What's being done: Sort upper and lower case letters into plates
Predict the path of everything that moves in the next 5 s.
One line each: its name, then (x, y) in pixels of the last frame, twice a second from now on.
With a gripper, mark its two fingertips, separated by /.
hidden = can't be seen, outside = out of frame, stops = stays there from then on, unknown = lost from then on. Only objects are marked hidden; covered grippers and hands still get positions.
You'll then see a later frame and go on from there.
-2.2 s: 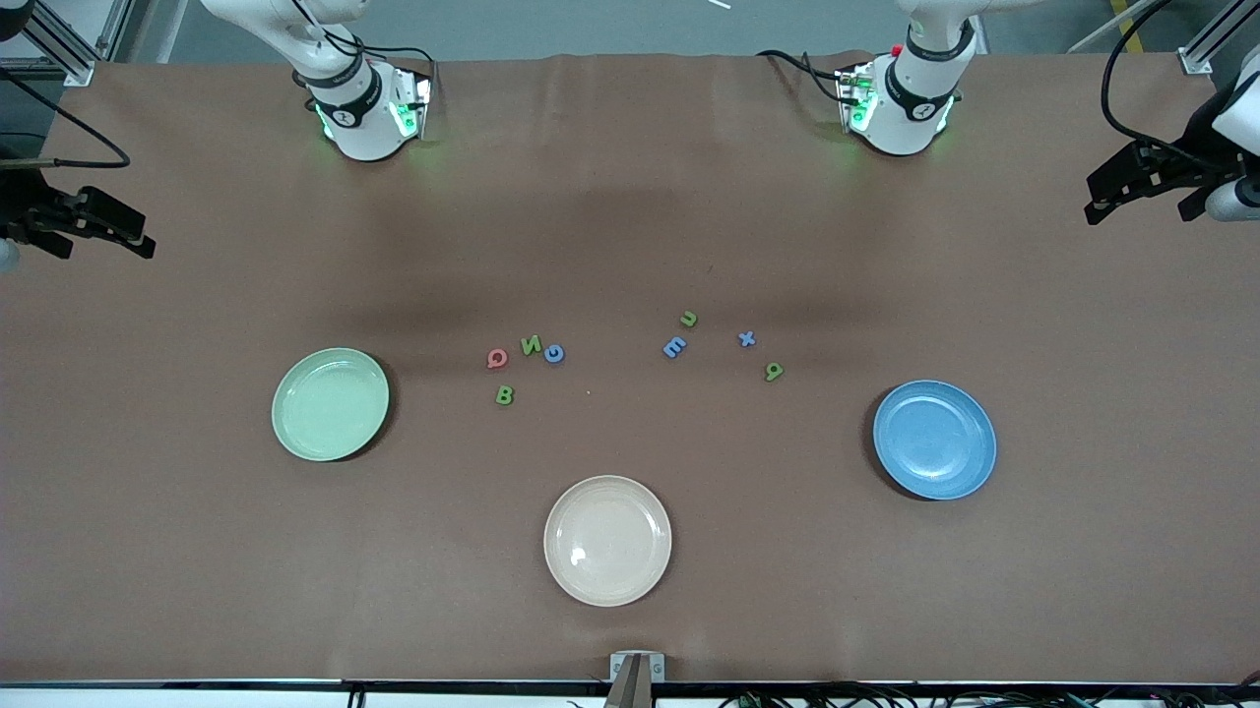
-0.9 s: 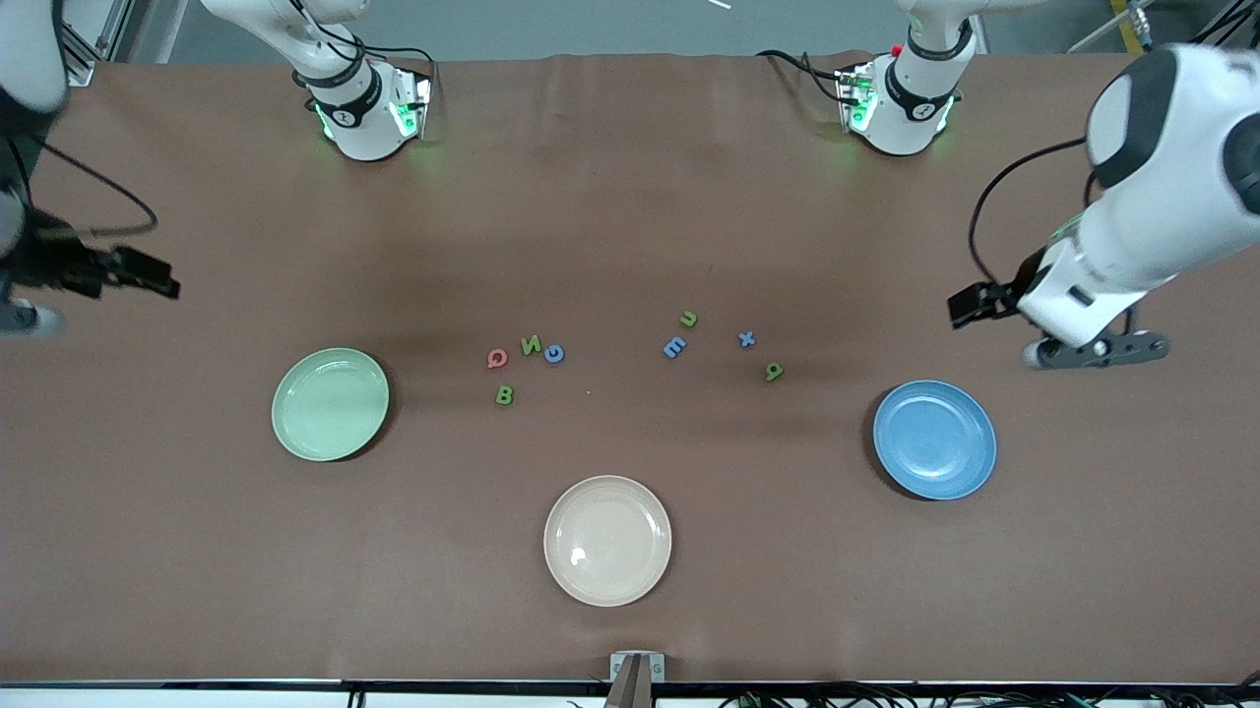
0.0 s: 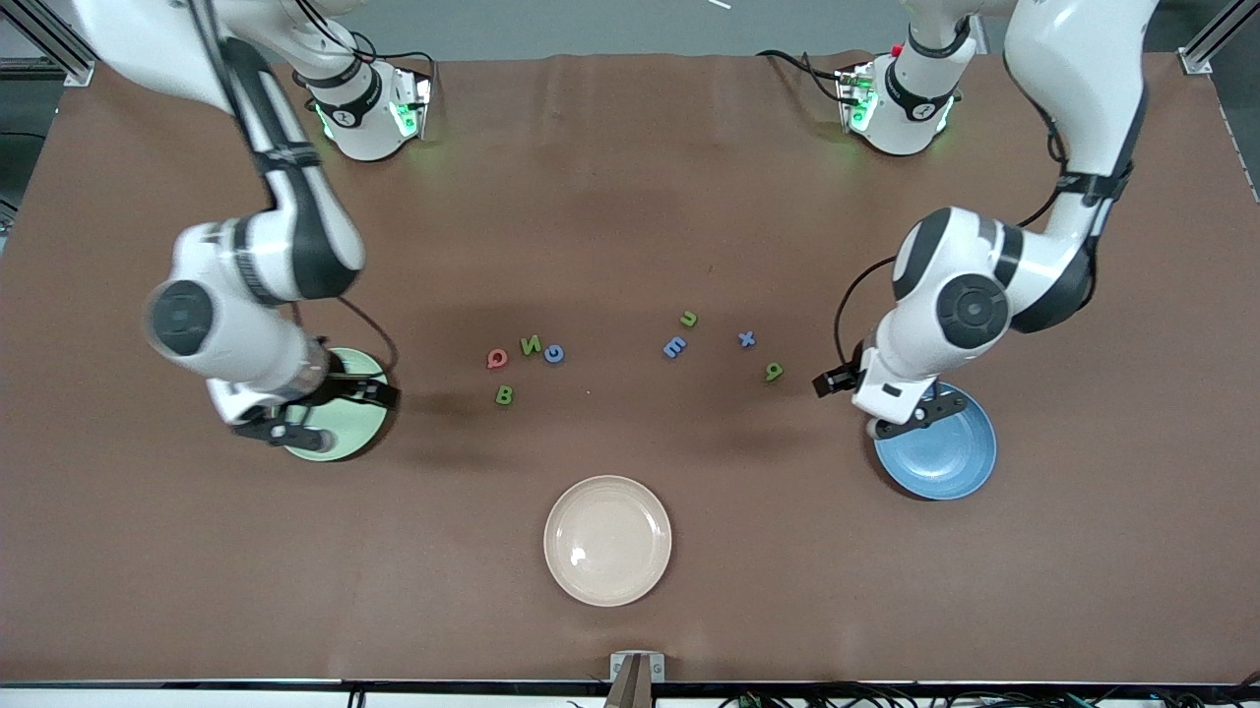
green letter B: (504, 395) (504, 395) (504, 395) (504, 395) (504, 394) hidden (346, 384) hidden hidden hidden (346, 385)
green letter p: (772, 370) (772, 370) hidden hidden hidden hidden hidden hidden hidden (941, 427) (941, 427)
robot's left gripper: (830, 386)/(875, 368) (782, 387)/(819, 367) (763, 378)/(794, 356) (764, 380)/(790, 359) (770, 376)/(784, 365) (816, 409)/(831, 396) (928, 432)/(943, 418) (915, 439)/(948, 409) (809, 407)/(846, 375) (743, 364)/(777, 345) (738, 343)/(765, 331)
robot's right gripper: (334, 394)/(387, 404) (434, 397)/(479, 408) (471, 393)/(512, 404) (488, 388)/(521, 396) (495, 392)/(510, 396) (431, 409)/(445, 411) (344, 391)/(359, 392) (341, 381)/(355, 382) (324, 382)/(356, 384) (384, 380)/(432, 390) (438, 366)/(485, 378)

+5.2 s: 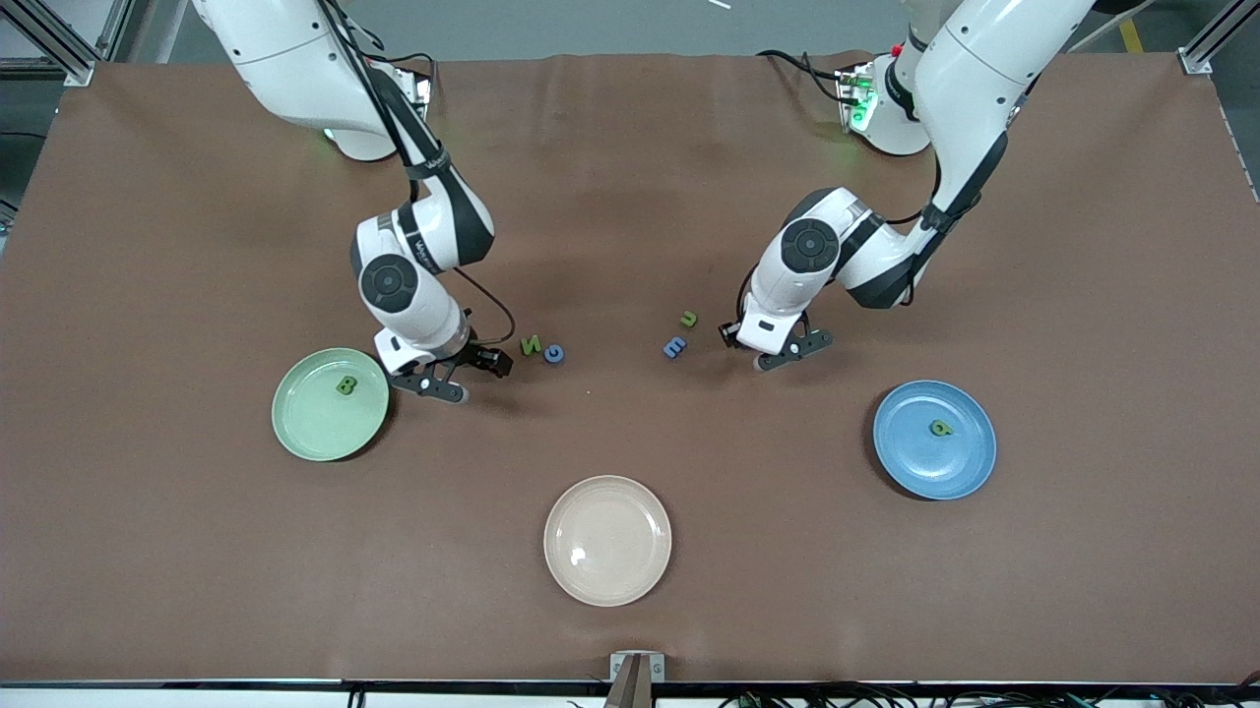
red letter Q: hidden (496, 358) (496, 358) hidden (317, 395) (317, 399) (317, 401) hidden (317, 401) stops
robot's left gripper: (737, 340)/(761, 330) (740, 337)/(754, 331) (771, 367)/(783, 360) (876, 413)/(889, 406) (914, 414)/(935, 402) (861, 403)/(904, 378) (769, 363)/(807, 333) (710, 339)/(742, 304) (692, 334)/(719, 299) (682, 337)/(704, 306) (686, 332)/(708, 301)
robot's right gripper: (455, 361)/(500, 373) (476, 352)/(512, 362) (484, 357)/(502, 362) (453, 369)/(472, 373) (318, 393)/(337, 393) (308, 401)/(327, 401) (302, 401)/(344, 400) (397, 379)/(446, 389) (471, 356)/(519, 367) (506, 343)/(553, 341) (502, 349)/(548, 339)

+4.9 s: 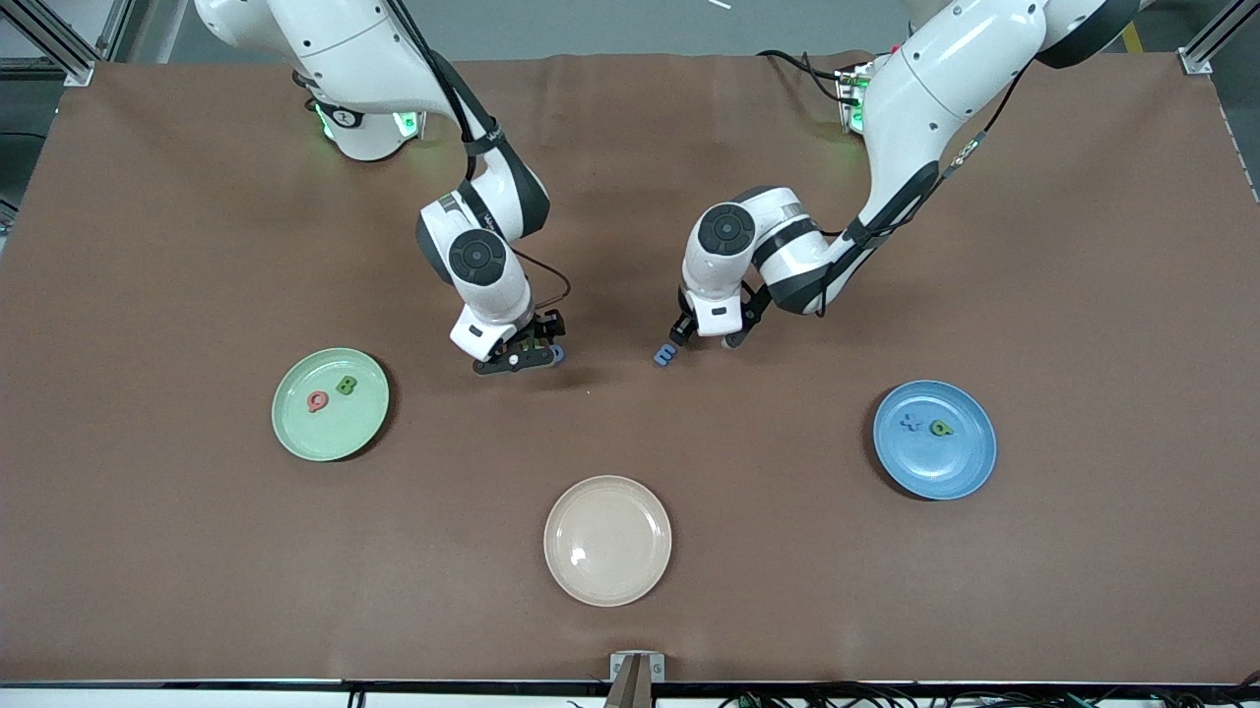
robot's left gripper: (686, 333)/(707, 302) (686, 329)/(704, 303) (693, 323)/(700, 312) (775, 379)/(784, 367) (923, 422)/(933, 410) (940, 434)/(967, 402) (818, 420)/(855, 384) (705, 395)/(738, 364) (666, 378)/(695, 350) (656, 371)/(681, 346) (657, 360)/(679, 337)
robot's right gripper: (503, 347)/(550, 339) (499, 347)/(544, 336) (503, 350)/(542, 340) (514, 352)/(535, 347) (476, 372)/(494, 369) (344, 409)/(363, 405) (337, 409)/(355, 404) (349, 407)/(371, 401) (349, 392)/(402, 385) (478, 354)/(530, 360) (523, 348)/(569, 355)

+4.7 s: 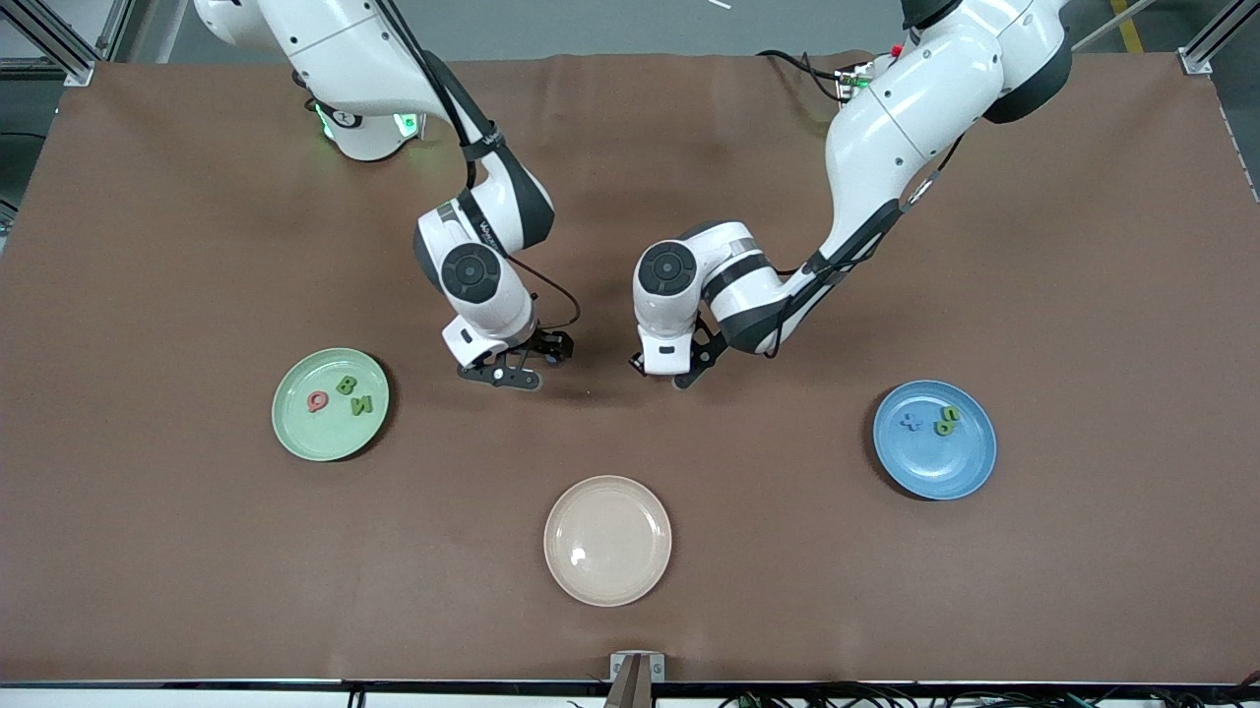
blue letter G: hidden (553, 354) (553, 354) (553, 354) hidden hidden hidden hidden hidden hidden (327, 427)
robot's left gripper: (655, 364)/(679, 339) (659, 359)/(674, 342) (679, 382)/(692, 366) (802, 449)/(815, 430) (922, 459)/(936, 441) (935, 465)/(962, 429) (948, 479)/(991, 439) (1024, 443)/(1091, 412) (1059, 388)/(1133, 363) (1103, 298)/(1182, 276) (1111, 229)/(1196, 210)
robot's right gripper: (510, 348)/(559, 355) (530, 350)/(568, 355) (537, 352)/(569, 357) (542, 352)/(565, 355) (521, 357)/(539, 360) (390, 396)/(410, 397) (304, 415)/(324, 414) (314, 427)/(334, 426) (304, 430)/(343, 427) (242, 421)/(301, 416) (161, 399)/(230, 396)

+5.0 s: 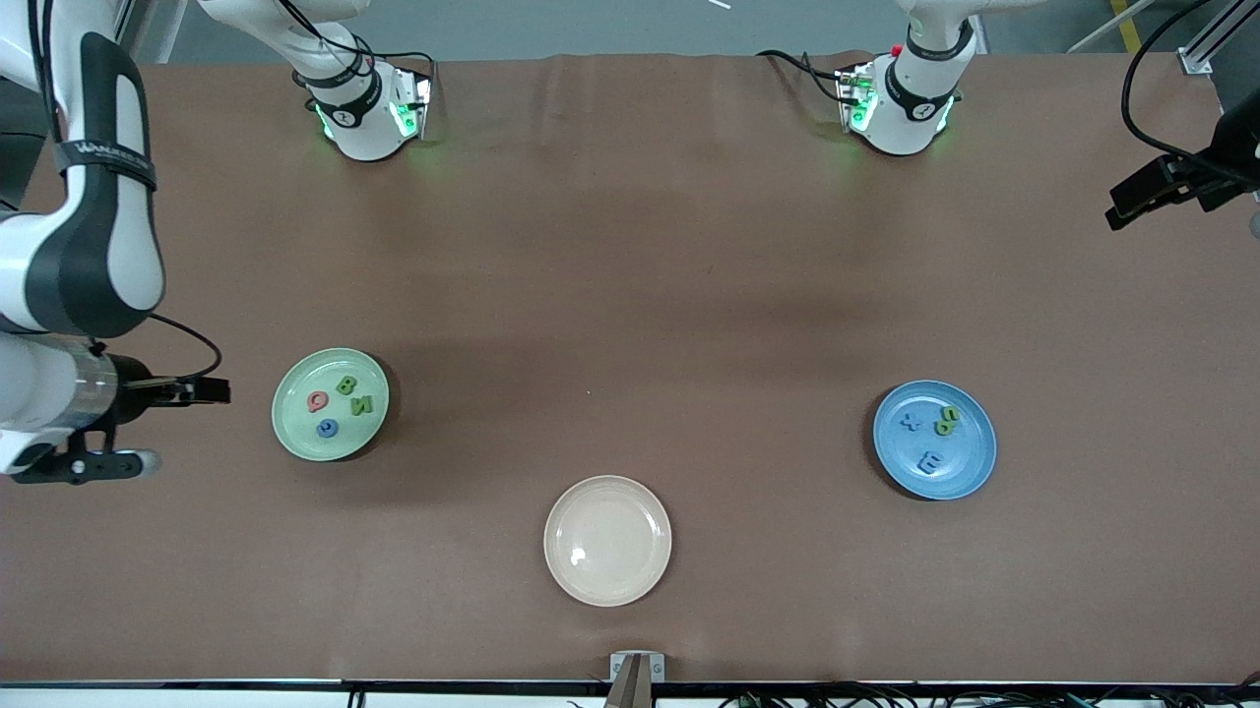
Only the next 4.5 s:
robot's right gripper: (156, 400)/(226, 396) (114, 397)/(187, 397) (111, 367)/(184, 368) (95, 325)/(170, 325) (85, 303)/(161, 302) (81, 278)/(159, 276) (78, 260)/(156, 257) (81, 246)/(160, 243) stops

